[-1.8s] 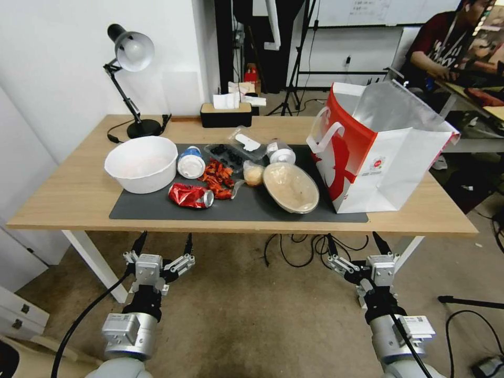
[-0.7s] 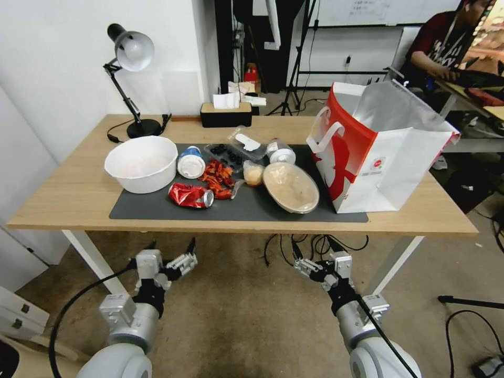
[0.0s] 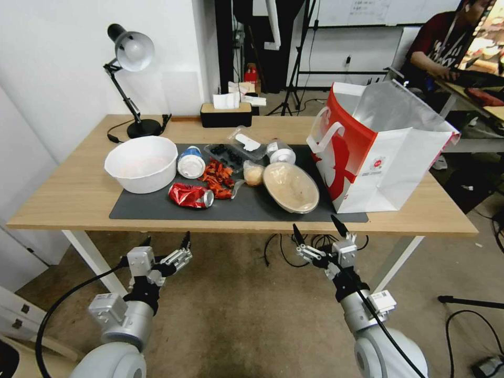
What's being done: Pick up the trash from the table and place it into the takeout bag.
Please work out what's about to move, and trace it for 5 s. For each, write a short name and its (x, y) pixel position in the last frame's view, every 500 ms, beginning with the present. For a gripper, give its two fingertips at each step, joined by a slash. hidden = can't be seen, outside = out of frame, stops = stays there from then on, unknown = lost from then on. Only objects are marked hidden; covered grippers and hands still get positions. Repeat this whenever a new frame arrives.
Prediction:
beige oval paper bowl: (291, 187) (291, 187) (291, 187) (291, 187) (291, 187) (291, 187) (292, 187) (293, 186) (297, 183) (282, 155) (313, 107)
clear plastic cup with white lid: (280, 154) (280, 154) (280, 154) (280, 154) (280, 154) (280, 154) (280, 154) (280, 154) (287, 153) stops
robot's left gripper: (150, 237)/(187, 232) (141, 237)/(180, 231) (137, 238)/(175, 232) (136, 241)/(174, 234) (135, 241)/(173, 235) (134, 242)/(173, 235) (133, 242)/(172, 235) (130, 241)/(169, 234) (130, 240)/(169, 233) (129, 239)/(168, 232) (127, 236)/(166, 229)
robot's right gripper: (331, 216)/(294, 225) (315, 193)/(283, 218) (304, 186)/(278, 213) (296, 185)/(273, 211) (289, 188)/(266, 215) (296, 185)/(273, 212) (299, 183)/(277, 207) (296, 192)/(283, 206) (291, 199)/(290, 199) (271, 187)/(271, 187) (335, 89)/(335, 89)

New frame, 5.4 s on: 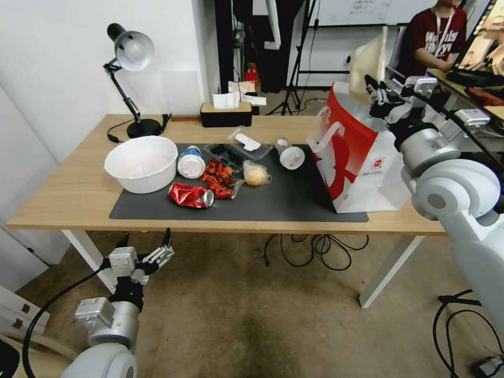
robot's right gripper: (372, 75)/(372, 75) (387, 79)/(368, 79) (360, 91)/(324, 96) (348, 186)/(312, 190) (350, 247)/(314, 247) (340, 248)/(304, 250) (338, 241)/(303, 244) (310, 183)/(276, 194) (262, 168)/(231, 180) (263, 163)/(231, 172) (270, 159)/(240, 167)

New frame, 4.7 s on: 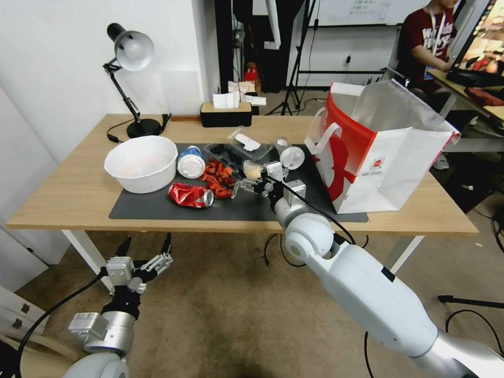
bun in clear plastic bag: (254, 173) (254, 172) (254, 172) (254, 172) (254, 172) (254, 172) (254, 169) (271, 146) (328, 89) (378, 82) (395, 81)
robot's right gripper: (270, 161)/(239, 169) (267, 159)/(238, 167) (267, 171)/(239, 179) (268, 171)/(241, 178) (265, 171)/(239, 177) (262, 172)/(244, 176) (257, 171)/(252, 172) (272, 144)/(270, 145) (331, 82)/(328, 83) (398, 81)/(392, 81) (414, 82)/(382, 82)

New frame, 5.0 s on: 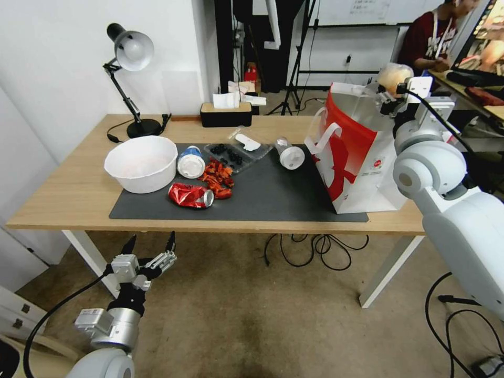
robot's right gripper: (414, 82)/(382, 82) (416, 84)/(370, 85) (346, 98)/(310, 97) (340, 192)/(303, 195) (336, 237)/(301, 237) (328, 234)/(294, 235) (274, 169)/(240, 179) (275, 153)/(243, 156) (292, 150)/(261, 150) (297, 151)/(268, 151) (297, 153)/(268, 152)

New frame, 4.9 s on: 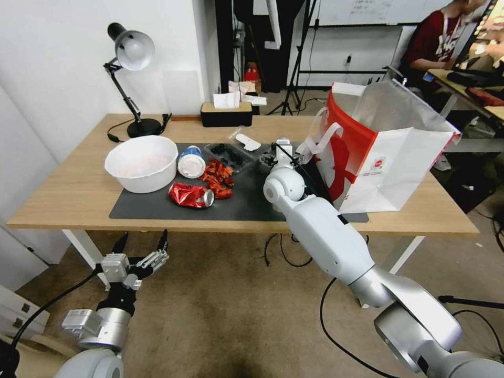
clear plastic cup with white lid: (290, 152) (290, 151) (289, 151) (288, 152) (286, 152) (285, 152) (284, 151) (283, 149) (282, 145) (286, 141) (294, 127)
robot's right gripper: (296, 153)/(267, 152) (312, 147)/(282, 146) (316, 148)/(286, 146) (308, 151)/(279, 149) (307, 154)/(279, 152) (304, 154)/(276, 152) (301, 155)/(274, 152) (296, 155)/(280, 153) (289, 154)/(287, 154) (288, 153)/(286, 152) (299, 140)/(297, 139)

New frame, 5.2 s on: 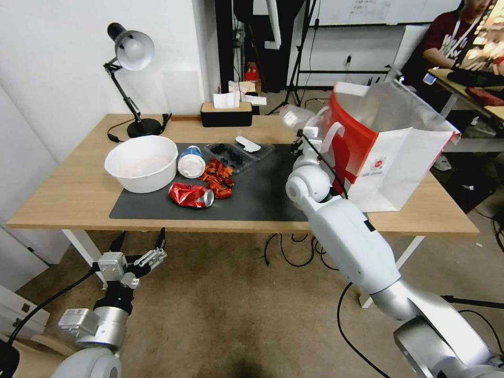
clear plastic cup with white lid: (300, 120) (307, 84) (294, 72) (277, 81) (264, 78) (286, 47) (347, 30) (383, 41) hidden hidden hidden
robot's right gripper: (309, 130)/(307, 130) (313, 100)/(312, 100) (301, 91)/(300, 91) (285, 101)/(285, 101) (273, 103)/(272, 103) (295, 60)/(294, 60) (372, 46)/(371, 46) (397, 74)/(394, 74) (407, 79)/(380, 74) (361, 91)/(320, 88) (336, 177)/(298, 183)

